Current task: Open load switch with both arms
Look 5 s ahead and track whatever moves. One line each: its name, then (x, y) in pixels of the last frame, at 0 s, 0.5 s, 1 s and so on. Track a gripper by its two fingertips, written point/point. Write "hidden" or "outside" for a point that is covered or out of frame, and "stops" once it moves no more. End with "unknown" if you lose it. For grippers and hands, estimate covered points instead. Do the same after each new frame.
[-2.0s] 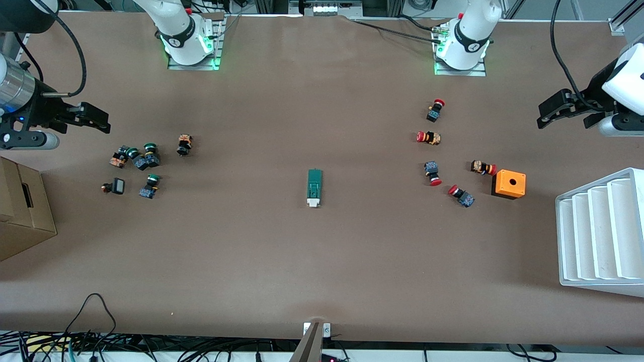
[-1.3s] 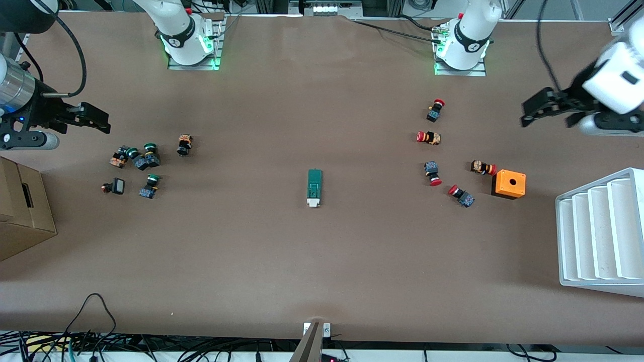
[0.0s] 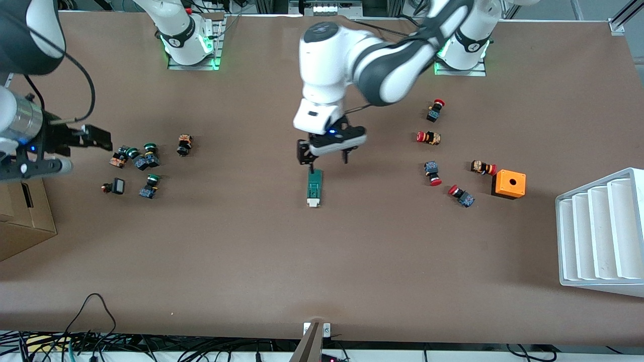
robot's left gripper: (310, 172)/(341, 163) (290, 172)/(319, 169) (295, 172)/(322, 174) (301, 178)/(326, 181) (301, 179)/(326, 182) (304, 181)/(322, 183) stops
robot's right gripper: (73, 153)/(111, 149) (125, 193)/(153, 202) (200, 205)/(218, 226) (245, 212)/(254, 239) (287, 203)/(292, 229) (302, 201)/(305, 217) (309, 199)/(311, 215) (313, 199)/(314, 215) (314, 198)/(315, 214) (316, 196)/(317, 212) (317, 197)/(318, 208)

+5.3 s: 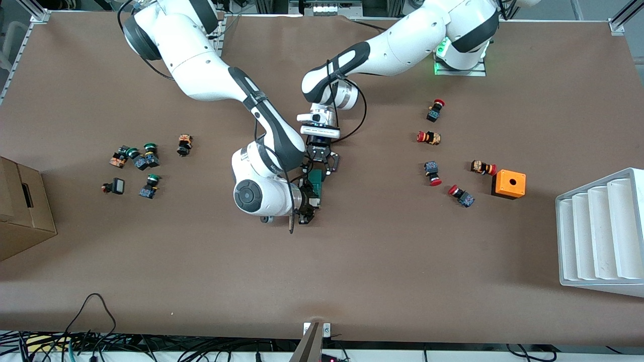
robot's right gripper: (317, 197)/(317, 207) (318, 196)/(318, 207) (318, 193)/(319, 204) (320, 186)/(320, 197) (317, 183)/(318, 193) (315, 179)/(316, 189) (313, 173)/(315, 183) (316, 170)/(318, 181) stops

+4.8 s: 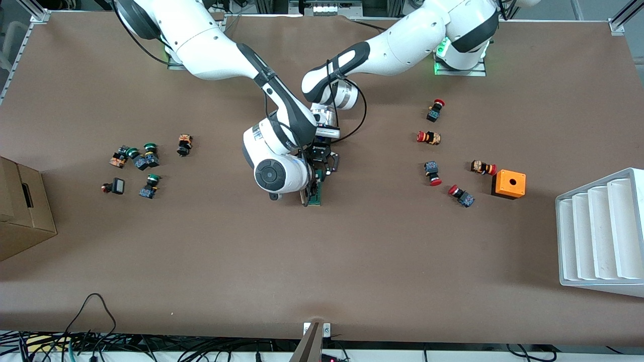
robot's left gripper: (307, 182)/(321, 184) (307, 182)/(321, 184) (307, 182)/(321, 184) (297, 175)/(320, 178) (295, 168)/(323, 173) (308, 163)/(336, 164) (334, 153)/(366, 148) (417, 150)/(452, 146) (503, 130)/(541, 133) (552, 120)/(595, 128) (563, 117)/(604, 119)
robot's right gripper: (316, 170)/(318, 178) (315, 167)/(317, 183) (280, 167)/(290, 196) (203, 164)/(223, 185) (126, 147)/(157, 154) (89, 134)/(125, 134) (87, 151)/(124, 151) (79, 150)/(117, 150) (76, 149)/(115, 143) (71, 144)/(111, 138) (71, 144)/(111, 138)

